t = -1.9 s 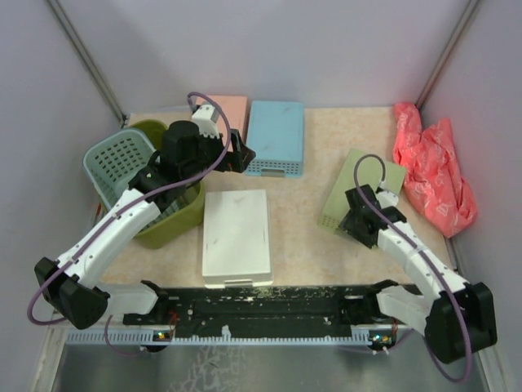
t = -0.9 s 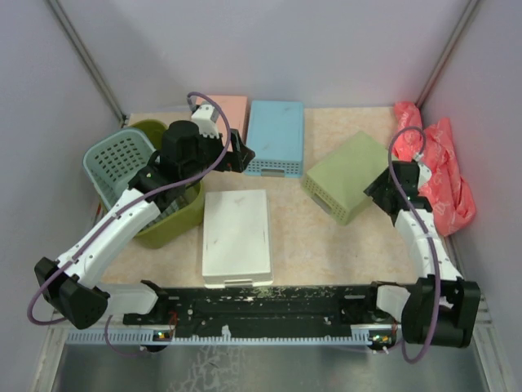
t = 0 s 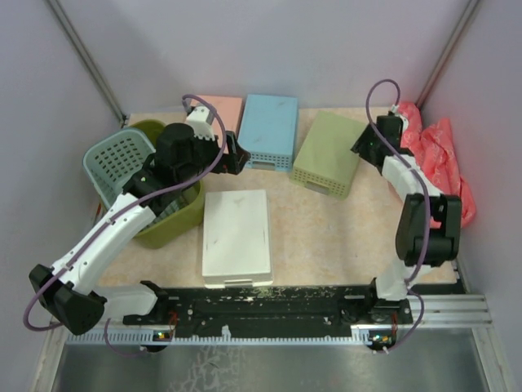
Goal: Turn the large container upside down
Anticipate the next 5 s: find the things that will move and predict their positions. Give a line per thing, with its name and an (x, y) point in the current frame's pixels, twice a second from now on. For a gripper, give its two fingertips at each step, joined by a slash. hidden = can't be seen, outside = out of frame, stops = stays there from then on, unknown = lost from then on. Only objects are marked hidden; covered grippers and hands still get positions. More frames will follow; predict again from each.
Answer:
white crate: (237, 238) (237, 238) (238, 238) (242, 238) (262, 239) (284, 239) (309, 239) (328, 239) (338, 239) (354, 240) (373, 241)
robot's left gripper: (222, 149)/(248, 154) (222, 158)/(249, 163) (217, 210)/(245, 213) (206, 230)/(234, 229) (245, 232)/(268, 236) (265, 218)/(287, 226) (272, 231)/(292, 237) (311, 202)/(326, 205) (223, 143)/(245, 146) (158, 160)/(184, 149) (150, 171)/(176, 158)
robot's right gripper: (354, 148)/(366, 156) (306, 187)/(320, 190) (341, 166)/(355, 172) (340, 180)/(355, 186) (339, 188)/(354, 195) (343, 190)/(359, 196) (347, 194)/(362, 200) (358, 189)/(376, 197) (294, 211)/(310, 212) (295, 229)/(312, 230) (321, 226)/(340, 228)

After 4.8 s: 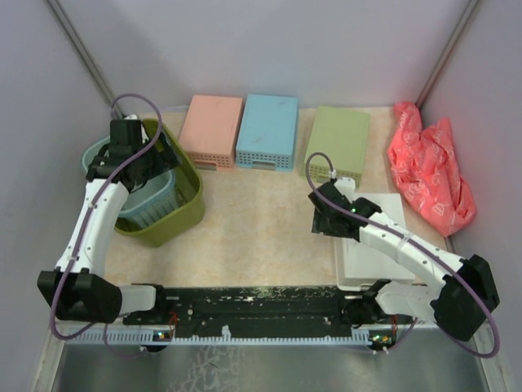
teal perforated basket: (130, 176) (130, 176) (130, 147) (192, 112) (264, 168) (296, 207) (298, 226) (299, 227) (296, 226) (292, 224) (292, 224)
white crate: (373, 241) (373, 241) (373, 241) (380, 242) (396, 243) stops
robot's left gripper: (153, 173)/(179, 160) (153, 172)/(171, 162) (154, 139)/(155, 139) (220, 121)/(222, 121) (263, 167)/(264, 167) (280, 198)/(281, 198) (279, 215)/(282, 206) (263, 184)/(284, 189) (279, 192)/(297, 210) (280, 195)/(290, 205) (278, 187)/(293, 200)
robot's right gripper: (320, 227)/(339, 229) (318, 218)/(337, 221) (321, 216)/(340, 219) (321, 227)/(340, 229) (337, 210)/(355, 216) (352, 183)/(370, 191) (339, 200)/(356, 208) (339, 210)/(355, 220) (342, 221)/(357, 232) stops

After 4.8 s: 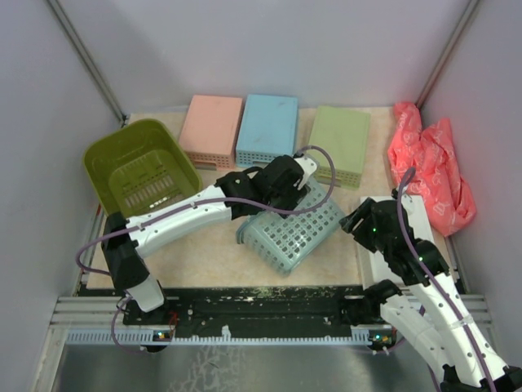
teal perforated basket: (292, 224) (292, 224) (292, 224) (283, 215) (279, 215) (288, 219) (307, 230) (314, 234) (319, 235) stops
robot's left gripper: (277, 191)/(292, 204) (278, 186)/(293, 199) (281, 192)/(289, 199) (279, 189)/(286, 194) (250, 187)/(256, 187) (253, 200)/(261, 198) (253, 191)/(273, 192) (206, 155)/(233, 154) (165, 171)/(190, 163) (175, 168)/(197, 161) (179, 169)/(180, 169)
robot's right gripper: (342, 220)/(357, 231) (342, 220)/(356, 231) (341, 220)/(355, 231) (342, 221)/(357, 232) (347, 223)/(362, 234) (349, 220)/(363, 231) (349, 210)/(364, 219) (269, 207)/(287, 205) (273, 217)/(294, 214) (276, 208)/(297, 206) (281, 213)/(301, 211)

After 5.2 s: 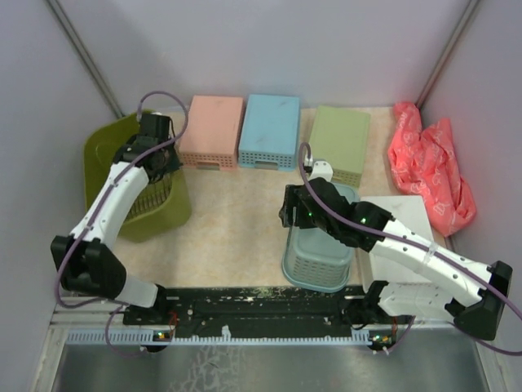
large olive green tub: (136, 177) (165, 160) (214, 172) (234, 206) (231, 216) (228, 216) (228, 216) (224, 215) (221, 214) (218, 213) (221, 222)
robot's left gripper: (172, 166)/(173, 166) (170, 148)/(172, 147) (211, 175)/(211, 175) (219, 194)/(219, 193) (215, 200)/(216, 194) (193, 189)/(204, 182) (177, 183)/(194, 181) (193, 187)/(204, 188) (195, 186)/(199, 186) (193, 183)/(195, 183) (186, 177)/(188, 177)
robot's right gripper: (281, 212)/(302, 211) (285, 209)/(306, 208) (319, 189)/(342, 193) (322, 186)/(345, 190) (316, 186)/(339, 189) (281, 189)/(301, 191) (263, 196)/(274, 203) (253, 198)/(260, 203) (249, 198)/(256, 204) (245, 200)/(250, 204) (234, 194)/(238, 197)

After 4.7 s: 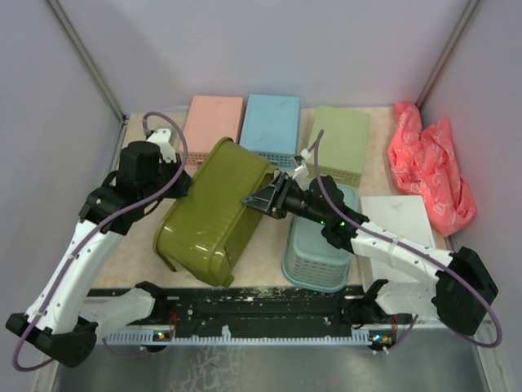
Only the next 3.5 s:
large olive green tub: (214, 212) (225, 228) (229, 238) (223, 235) (213, 233) (190, 223) (184, 220) (184, 220)
robot's left gripper: (191, 181)/(193, 181) (181, 178)/(184, 178) (184, 201)/(192, 201) (184, 181)/(198, 181) (185, 176)/(207, 176) (175, 167)/(204, 165) (206, 169)/(232, 171) (218, 173)/(242, 179)
robot's right gripper: (242, 199)/(246, 203) (227, 190)/(231, 192) (216, 181)/(220, 183) (260, 195)/(269, 195) (254, 231)/(266, 228) (214, 201)/(231, 197) (368, 153)/(400, 168) (382, 168)/(413, 186)

